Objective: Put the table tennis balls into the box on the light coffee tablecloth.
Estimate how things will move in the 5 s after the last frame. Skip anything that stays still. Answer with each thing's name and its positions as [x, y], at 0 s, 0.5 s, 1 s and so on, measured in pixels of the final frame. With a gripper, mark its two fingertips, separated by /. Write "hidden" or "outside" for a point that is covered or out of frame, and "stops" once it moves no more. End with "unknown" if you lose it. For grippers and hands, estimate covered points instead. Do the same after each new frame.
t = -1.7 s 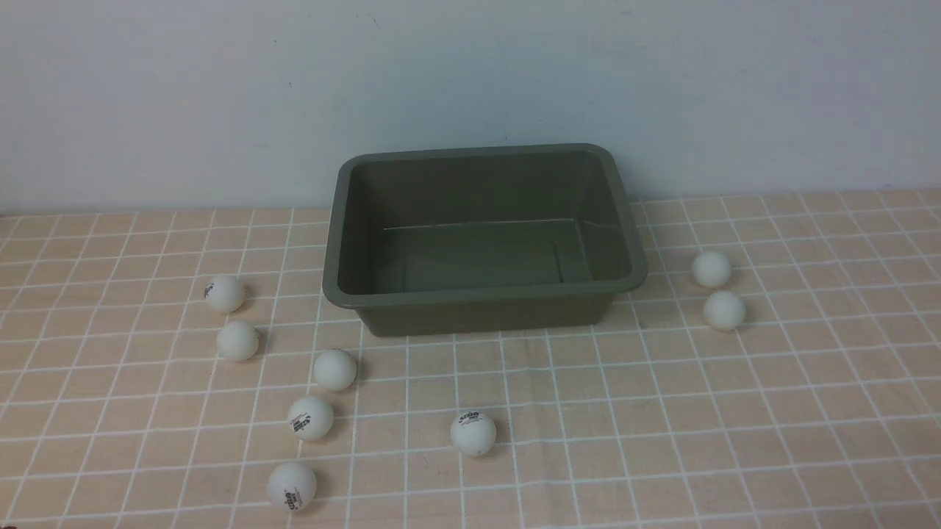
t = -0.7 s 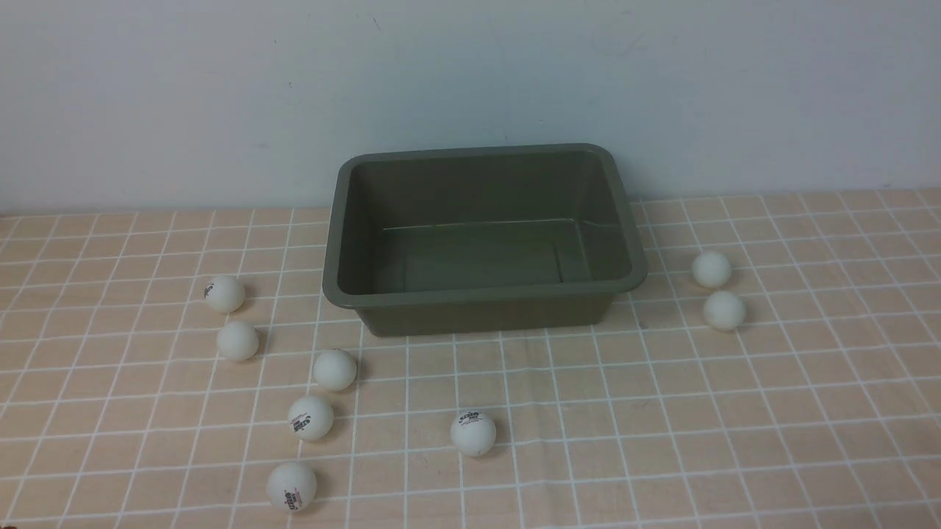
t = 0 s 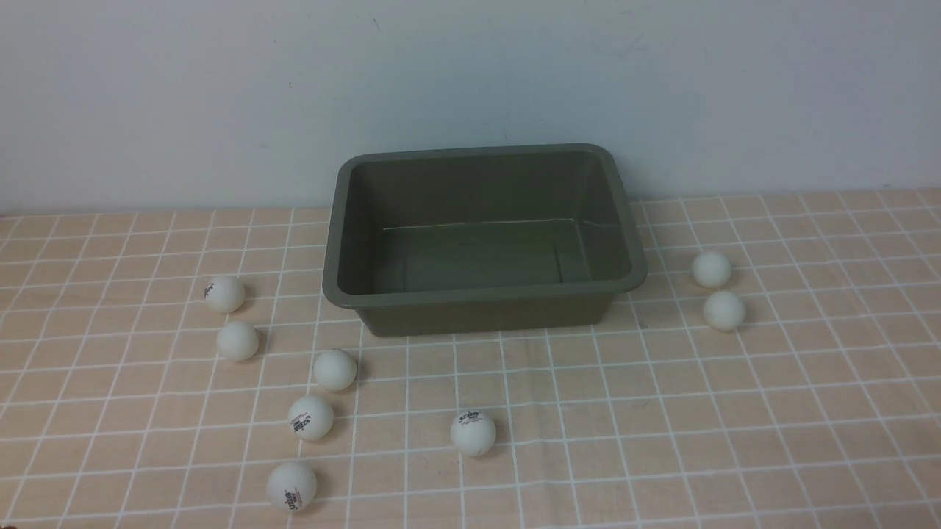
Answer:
robot's left gripper: outside outside outside [69, 517]/[69, 517] outside [13, 342]/[13, 342] [168, 366]/[168, 366] [159, 283]/[159, 283] [191, 238]/[226, 239] [183, 275]/[238, 274] [192, 297]/[244, 296]
robot's right gripper: outside outside outside outside outside outside [924, 408]/[925, 408] [889, 317]/[889, 317] [884, 335]/[885, 335] stops

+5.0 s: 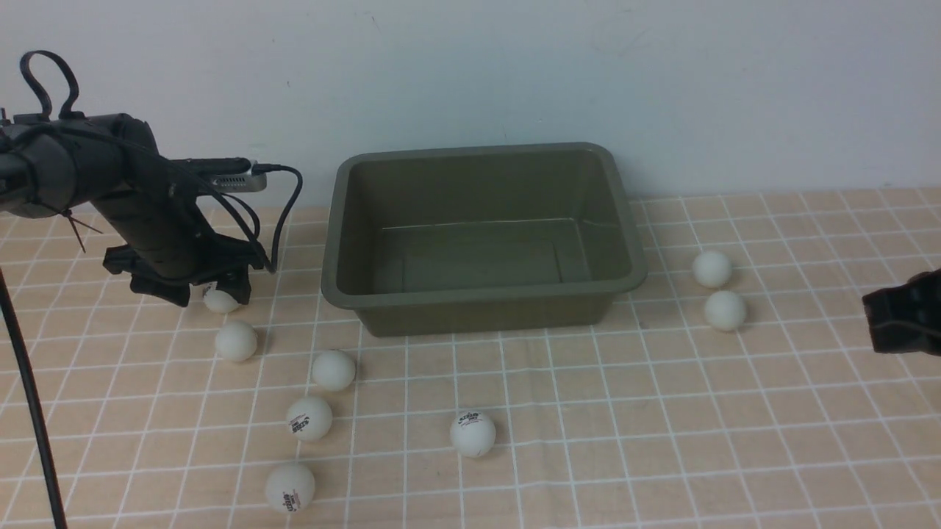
white table tennis ball: [223, 294] [219, 209] [346, 194] [446, 230] [471, 268] [483, 281] [480, 279] [473, 282] [466, 283] stops
white table tennis ball: [725, 310] [725, 310] [725, 310] [725, 310] [725, 310] [725, 310] [725, 310] [727, 309] [732, 270] [678, 193] [580, 175]
robot's left gripper: [192, 297]/[244, 296] [188, 273]/[226, 275] [368, 150]/[402, 152] [427, 225]/[466, 241] [340, 131]/[374, 144] [152, 144]/[188, 149] [156, 287]/[189, 291] [154, 274]/[187, 280] [173, 310]/[213, 315] [198, 325]/[241, 328] [220, 321]/[268, 325]
robot's right gripper: [883, 339]/[884, 339] [883, 340]/[884, 340] [882, 340]/[883, 340] [864, 325]/[864, 325] [753, 259]/[756, 258] [713, 296]/[756, 291] [716, 295]/[768, 288] [700, 321]/[745, 319] [701, 287]/[735, 286] [653, 178]/[689, 176] [554, 170]/[587, 164]

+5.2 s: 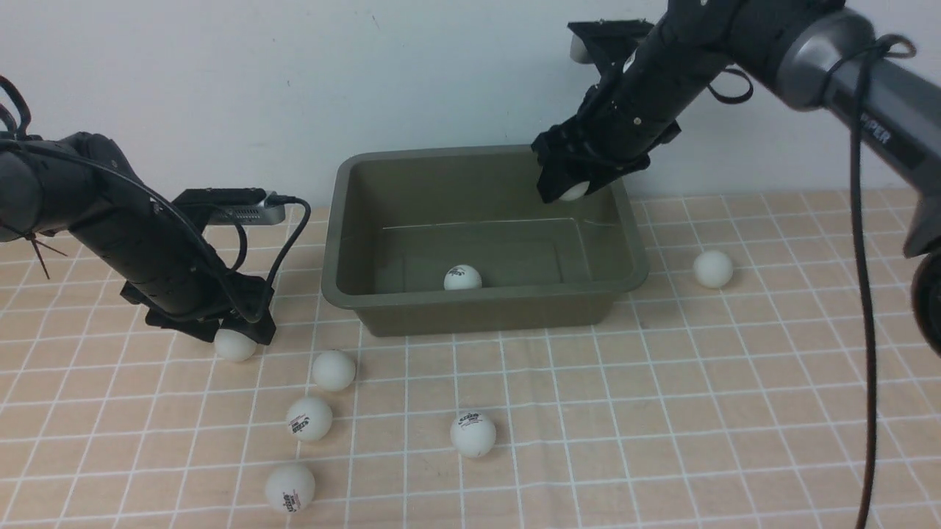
white table tennis ball: [463, 282] [463, 282] [459, 284] [434, 285] [432, 283] [442, 280] [450, 282] stops
white table tennis ball: [570, 184] [562, 212] [498, 276] [474, 280] [470, 281] [480, 281] [488, 281] stops
white table tennis ball: [237, 341] [237, 341] [212, 240] [364, 232] [399, 241] [387, 233] [390, 225] stops
white table tennis ball: [712, 269] [712, 269] [712, 269] [712, 269] [712, 269] [712, 265] [696, 248] [613, 237] [546, 222] [529, 263] [521, 264]
robot's left gripper: [221, 332]/[269, 335] [228, 339]/[262, 340] [205, 236]/[242, 240] [401, 196]/[434, 210] [411, 232]/[451, 252] [386, 187]/[431, 211] [224, 176]/[274, 189] [221, 360]/[267, 369] [247, 427]/[293, 435] [255, 447]/[301, 459] [267, 462]/[312, 479]
robot's right gripper: [546, 190]/[578, 185] [536, 212]/[572, 207] [610, 122]/[659, 114] [715, 197]/[765, 194] [697, 251]/[744, 250] [688, 277]/[720, 277] [698, 236]/[732, 235] [574, 211]/[608, 202] [525, 221]/[557, 213] [513, 230]/[548, 221] [511, 228]/[546, 219]

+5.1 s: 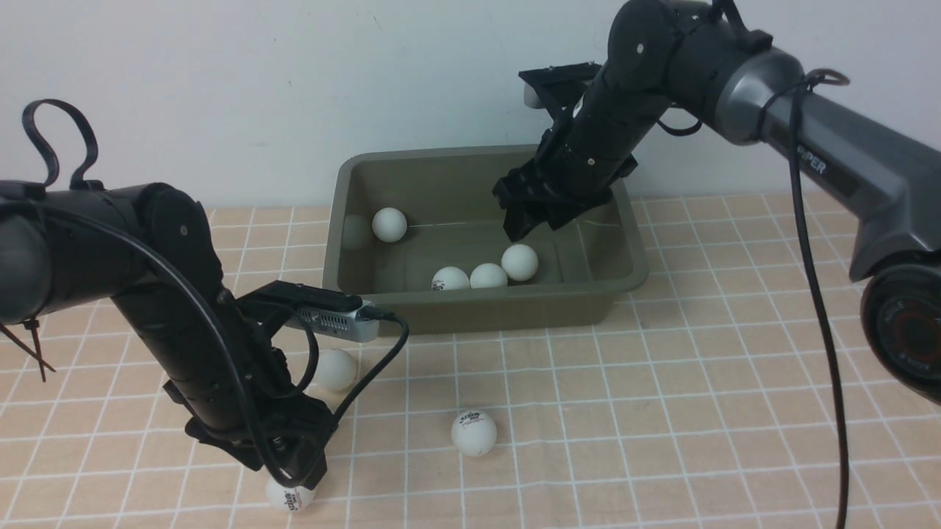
white table tennis ball: [488, 281] [488, 281] [488, 281] [488, 281] [488, 281] [488, 281] [488, 281] [524, 268] [559, 256] [568, 240] [570, 240]
white table tennis ball: [519, 262] [510, 248] [507, 245] stops
white table tennis ball: [291, 486] [291, 486] [291, 486] [290, 487] [316, 427] [361, 327] [406, 226] [402, 247] [397, 268] stops
robot's left gripper: [268, 463]/[314, 480] [265, 456]/[311, 473] [267, 458]/[313, 475] [271, 476]/[312, 491] [274, 480]/[307, 492] [309, 258]/[345, 269] [392, 216]/[421, 224] [377, 217]/[415, 233] [277, 179]/[331, 196] [257, 369]/[309, 386] [276, 397]/[326, 413]
robot's right gripper: [511, 230]/[546, 221] [512, 193]/[549, 183] [526, 87]/[568, 78] outside [786, 114]/[844, 92] [895, 413]/outside outside outside outside outside outside

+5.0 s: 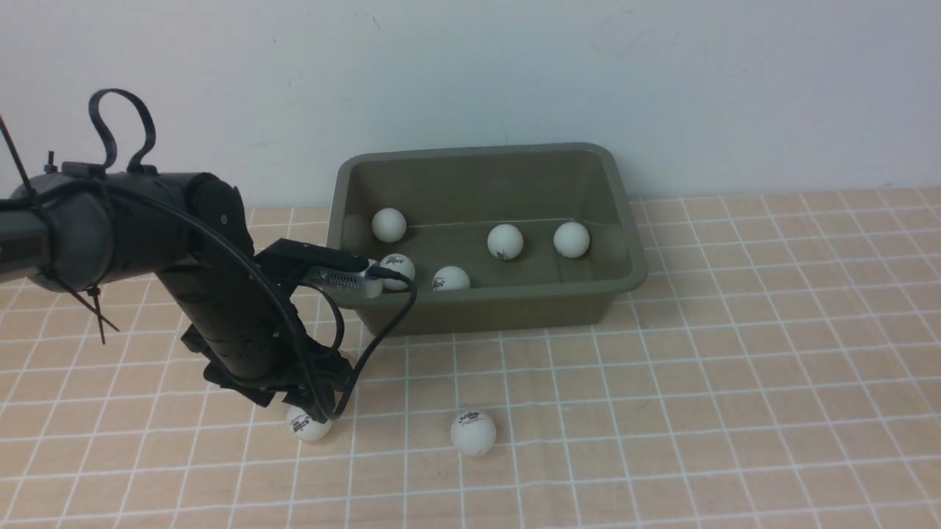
white table tennis ball: [450, 284] [450, 284] [450, 284] [452, 284] [456, 284] [467, 284] [475, 283] stops
white table tennis ball: [570, 240] [566, 259] stops
white table tennis ball: [396, 272] [397, 275] [397, 275] hidden hidden hidden [438, 301] [443, 300] stops
white table tennis ball: [310, 417] [307, 436] [344, 223] [373, 239] [397, 256] [395, 279] [394, 298] hidden hidden hidden [407, 306]
white table tennis ball: hidden hidden [335, 369] [335, 369] [335, 369] [335, 369] [335, 369] [335, 369] [352, 298] [372, 210] [408, 222]
robot's left gripper: [276, 397]/[326, 413] [296, 430]/[331, 441] [334, 210]/[369, 222] [385, 251]/[419, 264] [343, 172]/[388, 192] [237, 261]/[295, 281] [282, 336]/[334, 354] [312, 343]/[357, 363] [323, 376]/[354, 389] [352, 211]/[385, 223] [400, 225]/[435, 241]

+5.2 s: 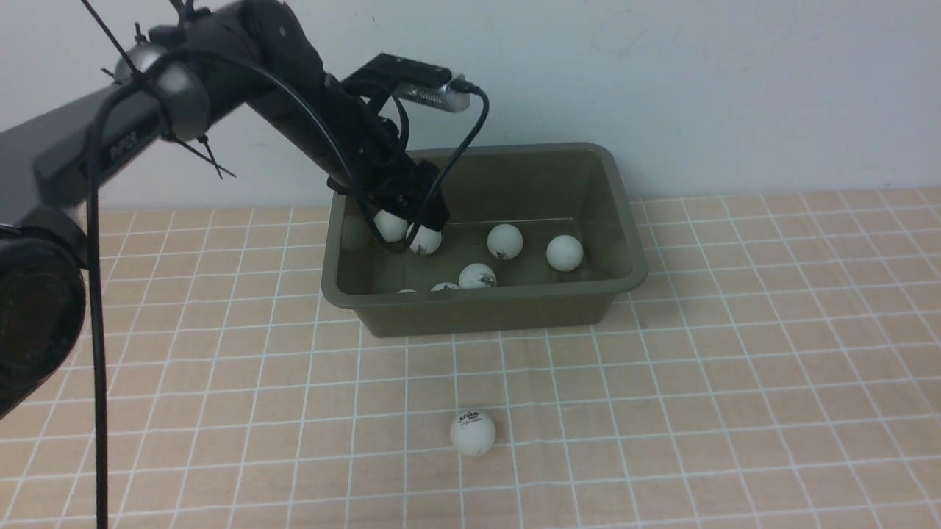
white table tennis ball: [504, 241] [504, 241] hidden [520, 248] hidden [529, 257] stops
white table tennis ball: [423, 237] [462, 228] hidden [504, 226] [525, 225] [526, 225] [513, 226] [505, 226] [508, 226] [513, 225] [516, 225]
white table tennis ball: [473, 432] [473, 432] [473, 432] [473, 432] [473, 433] [472, 435] [453, 270] [418, 220] [405, 239] [399, 265] [396, 281]
robot's left gripper: [400, 202]/[442, 221] [477, 215]/[518, 231] [475, 352]/[511, 390] [456, 403]/[491, 437] [466, 392]/[500, 426] [467, 421]/[498, 452] [467, 265]/[493, 298] [400, 189]/[434, 200] [405, 213]/[445, 229] [364, 43]/[364, 43] [250, 75]/[250, 75]

